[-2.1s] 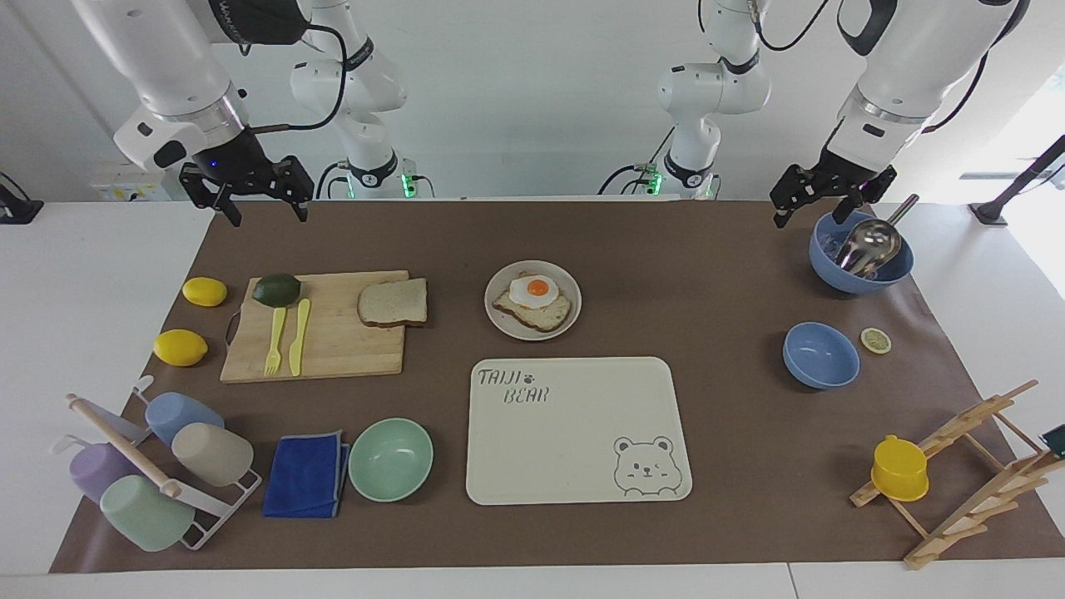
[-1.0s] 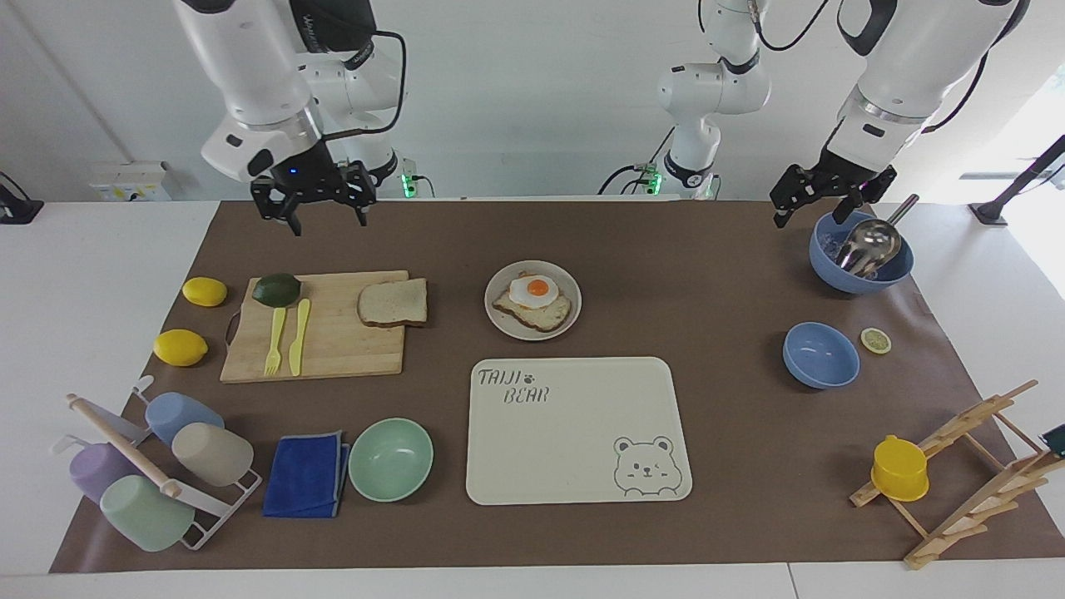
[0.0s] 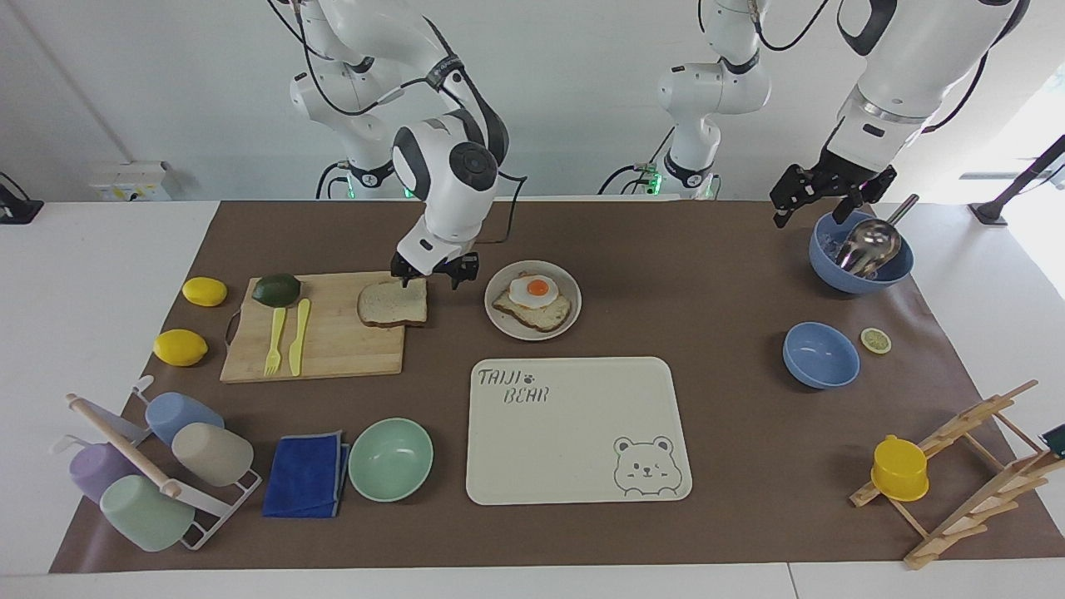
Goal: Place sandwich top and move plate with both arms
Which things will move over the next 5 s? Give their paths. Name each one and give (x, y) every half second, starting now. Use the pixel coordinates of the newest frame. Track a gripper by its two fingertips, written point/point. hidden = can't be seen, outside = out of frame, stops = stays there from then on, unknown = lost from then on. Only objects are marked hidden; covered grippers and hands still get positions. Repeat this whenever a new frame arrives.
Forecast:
plain bread slice: (393, 301) (393, 301) (393, 301) (403, 302) (456, 294) (511, 288) (522, 292) stops
robot's left gripper: (783, 223)/(839, 217) (783, 223)/(839, 217) (783, 223)/(839, 217) (783, 223)/(839, 217) (783, 223)/(839, 217) (783, 223)/(839, 217) (783, 222)/(838, 217) (765, 223)/(820, 218) (651, 238)/(698, 240) (590, 275)/(629, 278) (573, 291)/(603, 293)
robot's right gripper: (406, 284)/(452, 286) (400, 297)/(441, 303) (392, 301)/(432, 307) (400, 304)/(412, 306) (495, 275)/(500, 275) (518, 282)/(525, 283) (530, 274)/(564, 273) (420, 255)/(474, 261) (280, 231)/(340, 235) (236, 229)/(295, 232) (215, 227)/(275, 229)

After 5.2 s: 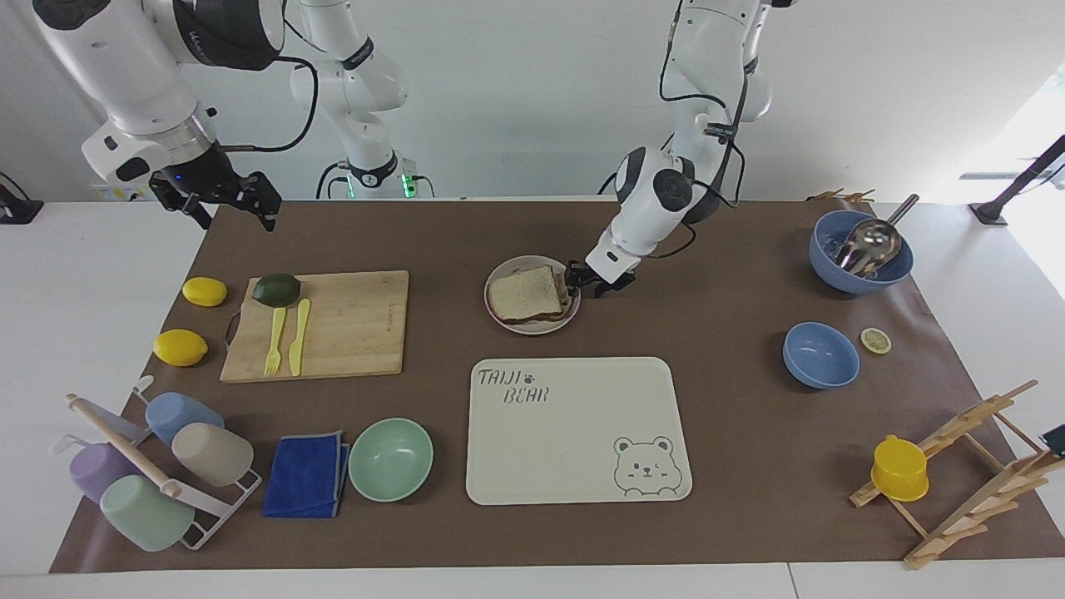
plain bread slice: (524, 293) (525, 294) (537, 301) (575, 347) (594, 414) (591, 428) stops
round white plate: (532, 295) (533, 295) (546, 302) (582, 346) (601, 413) (599, 427) stops
bread slice with fried egg: (534, 298) (535, 299) (547, 306) (585, 351) (604, 415) (600, 426) stops
robot's left gripper: (573, 291)/(598, 292) (577, 290)/(579, 290) (585, 295)/(586, 295) (642, 329)/(644, 329) (659, 409)/(660, 409) (652, 412)/(656, 411) (687, 400)/(728, 395) (774, 312)/(825, 305) (775, 237)/(826, 230) (778, 228)/(829, 220) (798, 224)/(853, 217)

